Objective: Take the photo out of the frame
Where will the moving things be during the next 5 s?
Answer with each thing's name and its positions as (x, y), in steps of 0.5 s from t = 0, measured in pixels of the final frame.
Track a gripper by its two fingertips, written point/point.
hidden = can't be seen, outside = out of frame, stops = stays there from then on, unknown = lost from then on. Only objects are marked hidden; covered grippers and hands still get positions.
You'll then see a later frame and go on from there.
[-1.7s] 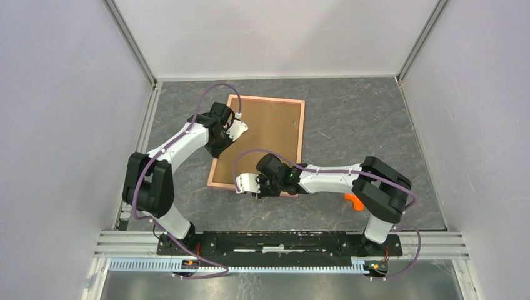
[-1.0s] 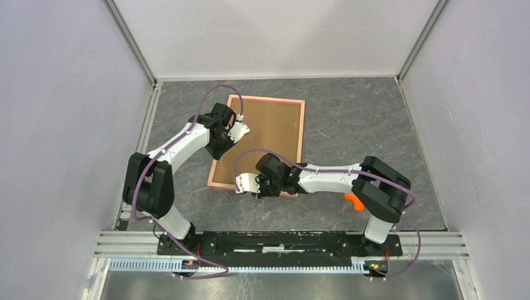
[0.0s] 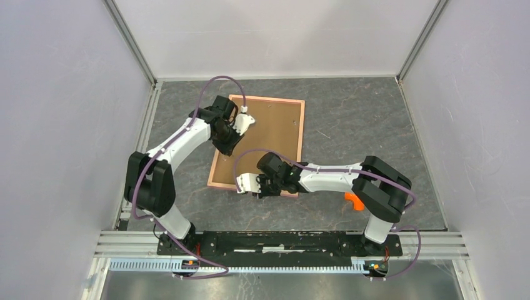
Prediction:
robot's left gripper: (228, 152)/(230, 154) (224, 126)/(227, 129) (223, 123)/(225, 125) (220, 125)/(222, 127) (220, 124)/(222, 126) (220, 125)/(222, 127) (221, 127)/(223, 129) (222, 127)/(224, 129) (230, 128)/(232, 130) (233, 129)/(235, 131) (215, 134)/(218, 135)
robot's right gripper: (264, 193)/(263, 190) (268, 199)/(267, 195) stops

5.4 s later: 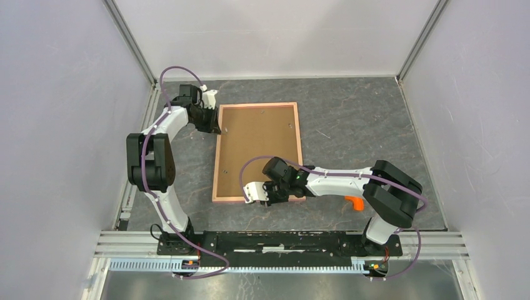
pink picture frame: (258, 152) (258, 152) (258, 152) (259, 152) (260, 151) (262, 151) (274, 141) (275, 141) (274, 141) (271, 143) (268, 145)
brown backing board: (258, 152) (258, 152) (258, 152) (259, 152) (260, 151) (262, 151) (274, 141) (275, 141) (274, 141) (271, 143) (268, 145)
robot's left gripper: (218, 132)/(220, 133) (216, 131)/(218, 131) (214, 132)/(217, 132) (217, 130)/(219, 131) (226, 129)/(229, 129) (225, 131)/(227, 130) (213, 127)/(215, 127) (213, 128)/(215, 128) (204, 129)/(206, 129) (184, 142)/(186, 141) (177, 151)/(180, 148)
robot's right gripper: (271, 202)/(270, 198) (271, 202)/(270, 198) (271, 202)/(270, 198) (271, 202)/(270, 198) (271, 202)/(270, 198) (275, 199)/(274, 195) (302, 173)/(304, 157) (312, 129)/(324, 120) (309, 137)/(319, 132) (306, 147)/(312, 144) (305, 150)/(312, 146)

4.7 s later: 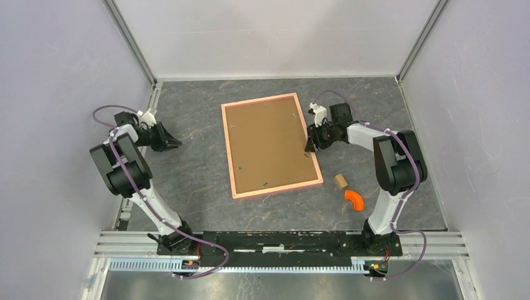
orange-handled screwdriver: hidden (179, 152) (193, 134) (194, 127) (190, 130) (184, 134) (155, 143) stops
robot's left gripper: (178, 145)/(180, 144) (176, 155)/(180, 151) (168, 157)/(179, 155) (177, 110)/(191, 123) (193, 125)/(200, 136) (183, 134)/(185, 136) (155, 140)/(163, 144) (150, 138)/(164, 145) (151, 140)/(170, 148) (181, 109)/(200, 125) (262, 168)/(267, 191)
robot's right gripper: (305, 150)/(312, 146) (305, 150)/(312, 147) (305, 150)/(312, 147) (305, 152)/(311, 148) (305, 152)/(311, 148) (305, 153)/(311, 148) (305, 153)/(311, 149) (305, 154)/(311, 149) (304, 149)/(313, 142) (307, 122)/(321, 105) (311, 143)/(323, 133)

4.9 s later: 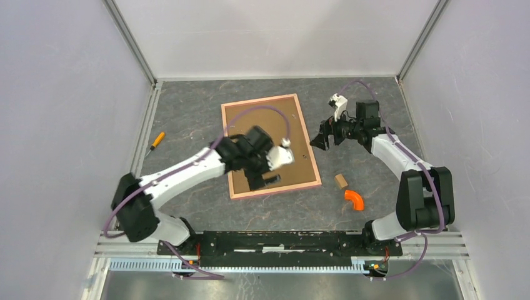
pink picture frame: (268, 145) (268, 145) (268, 145) (267, 144) (264, 143) (262, 142) (262, 141) (264, 133) (269, 116) (271, 100) (252, 96)
brown backing board: (268, 145) (268, 145) (268, 145) (267, 144) (264, 143) (262, 142) (262, 141) (264, 133) (269, 116) (271, 100) (254, 93)
robot's left gripper: (257, 162)/(263, 185) (285, 177)/(288, 196) (286, 183)/(287, 192) (285, 184)/(285, 185) (282, 180)/(282, 180) (280, 179)/(280, 179) (280, 180)/(280, 180) (262, 147)/(272, 168) (235, 129)/(252, 145) (206, 111)/(229, 119) (162, 81)/(190, 83)
robot's right gripper: (311, 142)/(323, 132) (316, 146)/(328, 139) (314, 149)/(326, 145) (311, 152)/(321, 151) (306, 156)/(311, 161) (300, 160)/(303, 166) (296, 168)/(297, 170) (298, 158)/(299, 160) (304, 136)/(307, 137) (313, 113)/(316, 112) (300, 108)/(303, 103)

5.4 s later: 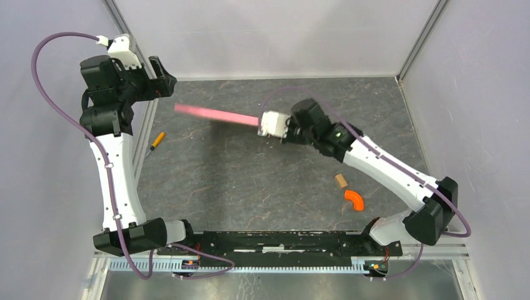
pink picture frame: (235, 119) (255, 140) (258, 146) (258, 149) stops
brown backing board: hidden (255, 144) (257, 148) (257, 151) stops
coastal landscape photo: hidden (254, 142) (257, 146) (257, 150) stops
robot's left gripper: (148, 82)/(175, 78) (159, 98)/(183, 94) (165, 111)/(188, 109) (167, 115)/(190, 114) (173, 125)/(194, 128) (199, 167)/(212, 182) (211, 194)/(216, 213) (212, 190)/(217, 210) (207, 174)/(215, 192) (208, 150)/(217, 166) (206, 137)/(216, 151)
robot's right gripper: (292, 130)/(293, 124) (299, 162)/(299, 157) (304, 172)/(304, 166) (300, 186)/(297, 170) (297, 204)/(288, 186) (279, 127)/(284, 108) (277, 116)/(288, 106) (278, 119)/(288, 113) (294, 135)/(302, 130) (300, 158)/(306, 152) (302, 169)/(307, 162)

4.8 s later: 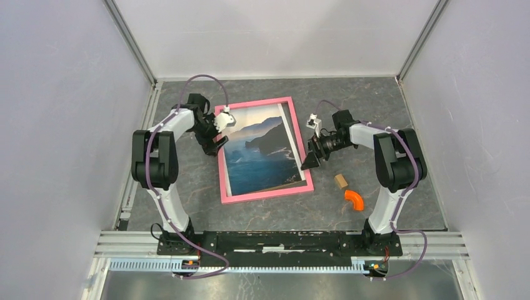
pink picture frame: (262, 150) (262, 150) (262, 150) (258, 153) (255, 156) (252, 159) (256, 158) (259, 154) (260, 154) (263, 154) (266, 154)
brown backing board: (261, 152) (260, 152) (260, 152) (257, 154) (254, 157) stops
robot's left gripper: (209, 139)/(217, 155) (198, 135)/(212, 139) (207, 133)/(221, 130) (214, 129)/(227, 127) (205, 145)/(220, 142) (212, 153)/(218, 152) (215, 150)/(220, 149) (214, 147)/(227, 144) (220, 147)/(233, 145) (221, 146)/(235, 144) (214, 146)/(228, 143)
robot's right gripper: (301, 169)/(306, 161) (301, 151)/(311, 144) (295, 146)/(302, 141) (291, 163)/(296, 158) (296, 162)/(302, 158) (296, 164)/(301, 161) (296, 159)/(301, 157) (301, 152)/(306, 150) (305, 151)/(312, 148) stops

